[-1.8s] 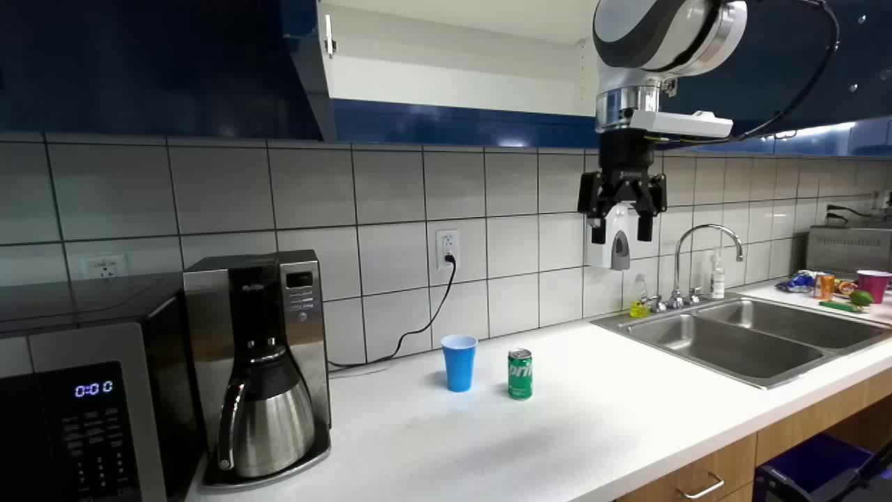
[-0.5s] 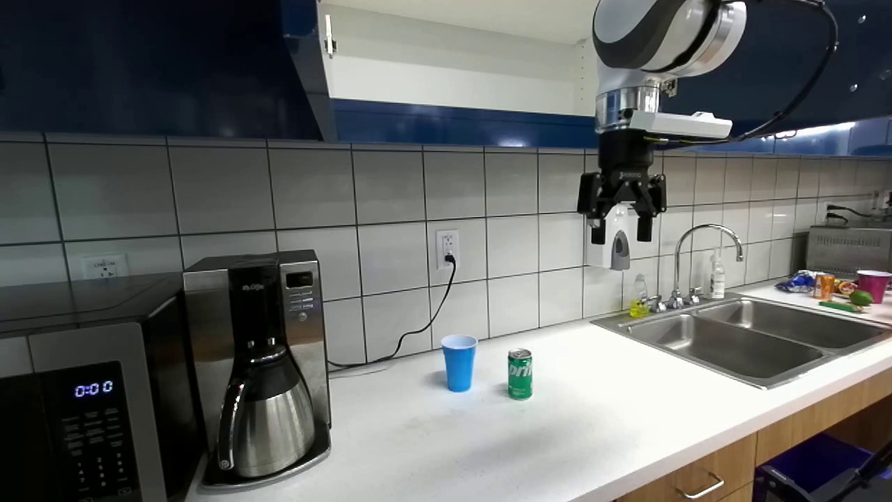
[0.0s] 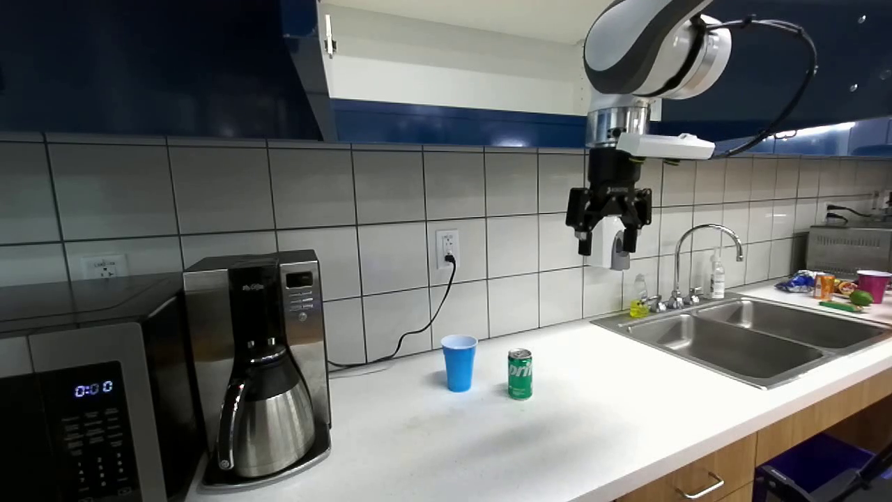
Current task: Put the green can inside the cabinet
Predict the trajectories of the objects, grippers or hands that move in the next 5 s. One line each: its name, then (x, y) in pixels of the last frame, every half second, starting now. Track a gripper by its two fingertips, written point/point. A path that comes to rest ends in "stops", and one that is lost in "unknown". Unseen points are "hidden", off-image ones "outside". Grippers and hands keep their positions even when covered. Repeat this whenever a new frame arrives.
gripper: (626, 251)/(587, 255) (613, 290)/(577, 298) (600, 326)/(566, 337) (587, 348)/(554, 358) (576, 360)/(545, 371) (559, 364)/(529, 377) (550, 362)/(521, 375) (544, 362)/(515, 376) (535, 365)/(510, 376) stops

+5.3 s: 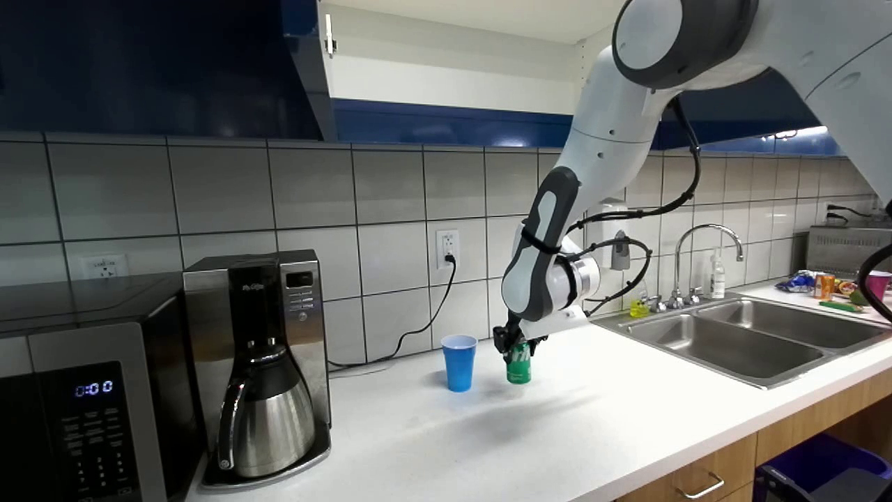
green soda can: (519, 360) (525, 326) (531, 291) (536, 255) (533, 187) (525, 136) (517, 88) (502, 75) (486, 63) (480, 63) (475, 74)
gripper: (529, 354)/(509, 362) (532, 335)/(512, 343) (542, 302)/(520, 310) (548, 250)/(525, 256) (547, 186)/(522, 191) (537, 131)/(511, 134) (531, 86)/(505, 86) (514, 68)/(487, 67) (501, 62)/(474, 61) (495, 63)/(469, 61) (490, 76)/(463, 74)

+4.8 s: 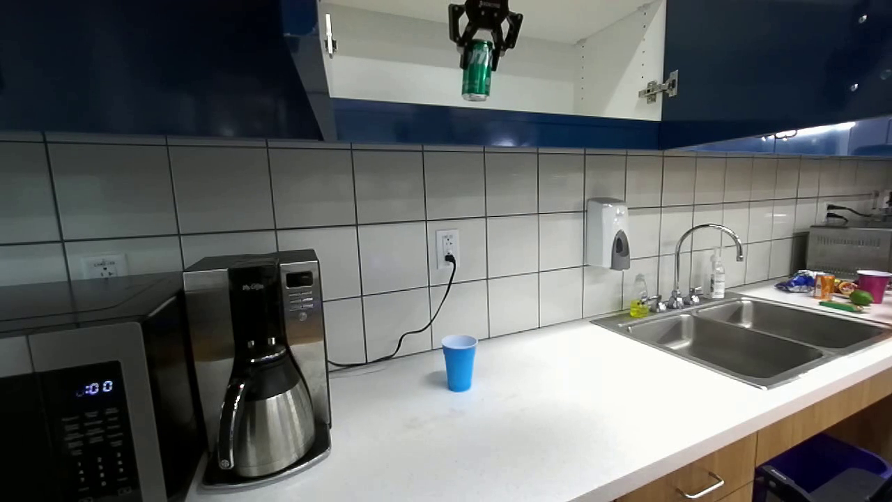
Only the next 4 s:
gripper: (491, 71)/(465, 69) (487, 82)/(461, 80) (486, 83)/(461, 81) (493, 77)/(455, 75) (493, 73)/(455, 70) (499, 59)/(459, 54) (516, 49)/(475, 43) (542, 67)/(499, 63) (559, 113)/(516, 112)

